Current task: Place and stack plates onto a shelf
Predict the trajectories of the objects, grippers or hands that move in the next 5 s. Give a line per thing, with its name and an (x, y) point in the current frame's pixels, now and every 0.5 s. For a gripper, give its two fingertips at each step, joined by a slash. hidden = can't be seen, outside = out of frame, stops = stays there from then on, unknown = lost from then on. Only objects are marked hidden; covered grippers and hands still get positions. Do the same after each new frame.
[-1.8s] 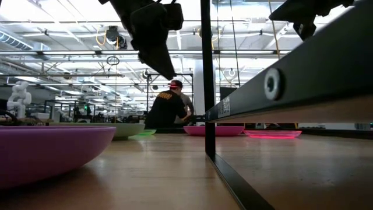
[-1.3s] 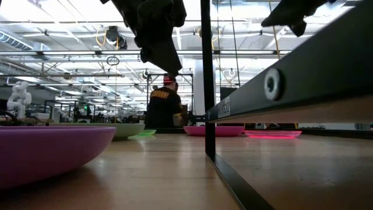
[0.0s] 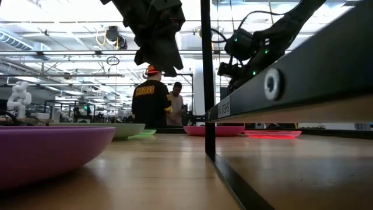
opaque pink plate: (214, 131) (214, 131) (217, 129) (234, 101) (262, 62) (294, 36) (330, 16) (360, 4) hidden hidden hidden
robot's right gripper: (221, 119)/(221, 118) (225, 135)/(224, 133) (225, 136)/(225, 136) (226, 102)/(226, 102) (276, 49)/(276, 49) outside outside outside outside outside outside

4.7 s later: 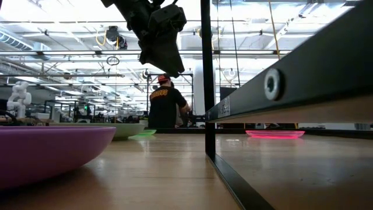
robot's left gripper: (179, 76)/(183, 71) (179, 76)/(183, 71) (179, 76)/(183, 71) (179, 76)/(183, 71) (179, 76)/(183, 71) (179, 76)/(183, 71) (172, 78)/(177, 70) (170, 77)/(177, 69) (169, 76)/(178, 67) (162, 75)/(174, 62) (123, 74)/(136, 65)
robot's right gripper: outside outside outside outside outside outside outside outside (286, 23)/(286, 23) (271, 55)/(271, 55) (280, 76)/(280, 76)

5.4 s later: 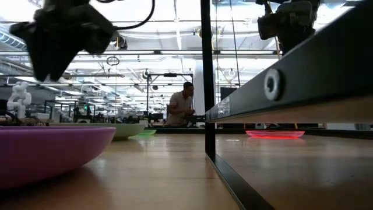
translucent orange plate: hidden hidden hidden hidden hidden (24, 107) (80, 42) (179, 7) hidden hidden hidden
robot's left gripper: (41, 82)/(55, 81) (23, 123)/(37, 125) (27, 138)/(42, 139) (30, 140)/(38, 141) (35, 141)/(35, 142) (51, 94)/(52, 94) (99, 3)/(99, 2) outside outside outside outside
robot's right gripper: (283, 75)/(283, 76) (284, 72)/(284, 72) (284, 72)/(284, 72) (283, 71)/(283, 71) (283, 59)/(283, 59) (285, 54)/(285, 54) (283, 54)/(283, 54) (284, 48)/(284, 49) (299, 40)/(299, 40) (298, 43)/(298, 43) (299, 43)/(299, 43)

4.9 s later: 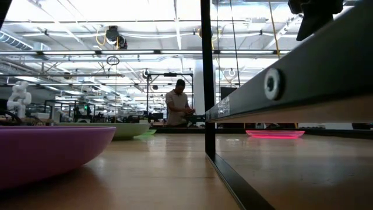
translucent orange plate: hidden hidden hidden hidden (361, 2) (348, 18) (335, 35) (335, 38) hidden hidden hidden
robot's right gripper: (298, 44)/(298, 44) (301, 40)/(301, 40) (306, 33)/(306, 33) (313, 24)/(313, 24) (314, 24)/(314, 24) (313, 24)/(313, 24) (314, 24)/(314, 24) (314, 24)/(314, 24) (314, 24)/(314, 24) (315, 24)/(315, 24) (316, 27)/(316, 27)

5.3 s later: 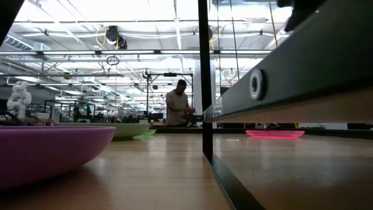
opaque pale green plate: (103, 131) (103, 131) (103, 131) (103, 131) (103, 131) (103, 131) (103, 131) (104, 131) (123, 93) (142, 55) (160, 23)
robot's left gripper: outside (163, 5)/(164, 1) (126, 83)/(126, 83) (110, 106)/(113, 106) (97, 119)/(101, 120) (104, 127)/(109, 129) (113, 129)/(115, 130) (117, 129)/(118, 129) (126, 99)/(126, 99) (131, 44)/(131, 44) outside
robot's right gripper: (285, 35)/(285, 35) (248, 29)/(248, 29) (249, 21)/(249, 21) (251, 17)/(251, 17) (252, 16)/(252, 16) (252, 16)/(252, 16) (250, 12)/(250, 12) (255, 5)/(255, 5) (256, 2)/(256, 2) outside outside

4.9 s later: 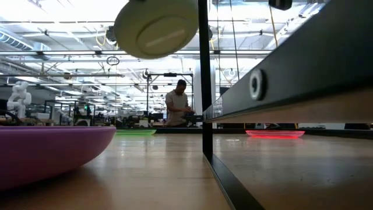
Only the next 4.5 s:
opaque pale green plate: (157, 25) (172, 17) (184, 29) (193, 44) (193, 41) (195, 38) (213, 33) (247, 19) (282, 5) hidden
robot's left gripper: (145, 0)/(145, 0) outside (164, 43)/(164, 43) (172, 46)/(171, 46) (173, 44)/(173, 45) (178, 42)/(177, 43) (190, 27)/(189, 31) (177, 3)/(185, 4) outside outside
robot's right gripper: outside outside (241, 4)/(241, 4) (219, 25)/(222, 26) (213, 40)/(215, 41) (214, 41)/(214, 41) (221, 42)/(221, 42) (242, 35)/(242, 35) (279, 16)/(279, 16) (326, 21)/(326, 21)

